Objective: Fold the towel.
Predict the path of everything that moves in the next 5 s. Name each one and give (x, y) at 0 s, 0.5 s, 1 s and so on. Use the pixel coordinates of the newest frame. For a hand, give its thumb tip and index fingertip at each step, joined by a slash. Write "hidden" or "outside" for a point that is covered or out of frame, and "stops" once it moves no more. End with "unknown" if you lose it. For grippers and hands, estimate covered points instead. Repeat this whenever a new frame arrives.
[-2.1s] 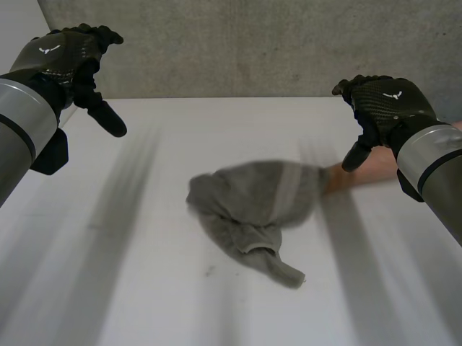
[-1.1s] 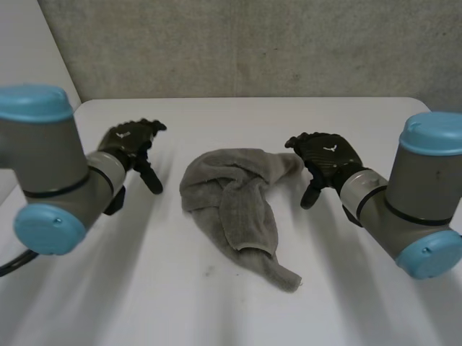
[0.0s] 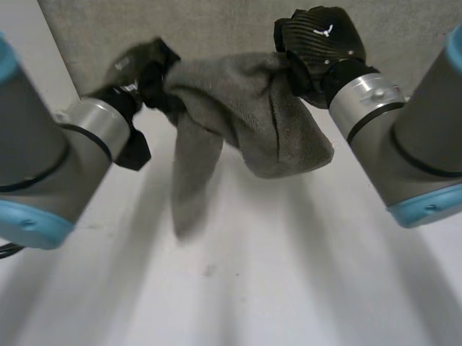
gray towel: (245, 124) (261, 234) (244, 209) (237, 207) (238, 230) (240, 254) (249, 241) (263, 205) (209, 126) (253, 197) (240, 188)
left robot hand: (175, 108)/(178, 62) (206, 208)/(217, 163) (201, 210)/(211, 175) (184, 223)/(195, 187) (172, 246)/(186, 208) (159, 268)/(177, 228) (156, 245)/(171, 210) (159, 191)/(167, 167) (149, 153)/(157, 132) (154, 215)/(163, 197) (150, 169)/(160, 152)
right robot hand: (296, 88)/(280, 52) (307, 160)/(294, 137) (298, 189)/(280, 163) (294, 211)/(273, 185) (285, 219)/(265, 194) (276, 227)/(257, 203) (283, 205)/(265, 181) (302, 163)/(284, 138) (297, 151)/(279, 128) (331, 213)/(313, 187) (334, 252)/(318, 195)

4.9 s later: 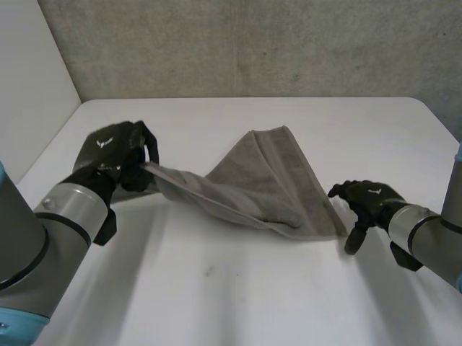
gray towel: (244, 192) (226, 177) (210, 181) (215, 207) (196, 176) (216, 154) (199, 58) (219, 174) (226, 189) (228, 188) (234, 184)
left robot hand: (146, 180)/(154, 164) (155, 139)/(168, 122) (128, 142)/(140, 125) (127, 175)/(138, 161) (107, 138)/(122, 121) (76, 84)/(93, 64) outside (134, 202)/(143, 184) (159, 243)/(170, 209) (158, 239)/(168, 200) (127, 231)/(134, 205)
right robot hand: (350, 250)/(330, 195) (300, 245)/(293, 188) (332, 182)/(321, 157) (339, 215)/(328, 198) (370, 139)/(357, 120) (399, 50)/(380, 29) outside (344, 187)/(331, 172) (370, 215)/(356, 195) (376, 209)/(361, 190) (390, 200)/(377, 183)

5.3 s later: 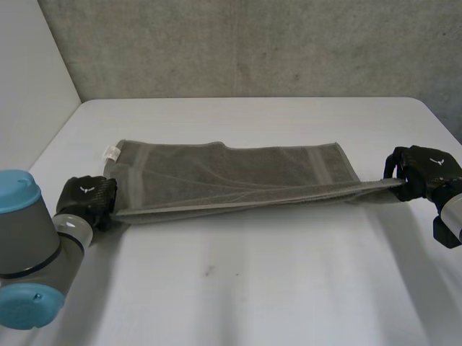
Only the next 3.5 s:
gray towel: (238, 181) (240, 192) (241, 194) (241, 196) (242, 198) (242, 199) (259, 202) (301, 206)
left robot hand: (108, 226)/(112, 209) (62, 235)/(78, 213) (87, 210)/(101, 189) (112, 186)/(125, 166) (128, 176)/(137, 147) (130, 189)/(135, 138) (131, 196)/(131, 131) (129, 194)/(127, 129)
right robot hand: (399, 195)/(388, 179) (414, 216)/(398, 199) (396, 200)/(384, 183) (379, 184)/(369, 168) (371, 186)/(361, 164) (375, 214)/(361, 178) (396, 224)/(383, 187) (442, 207)/(437, 189)

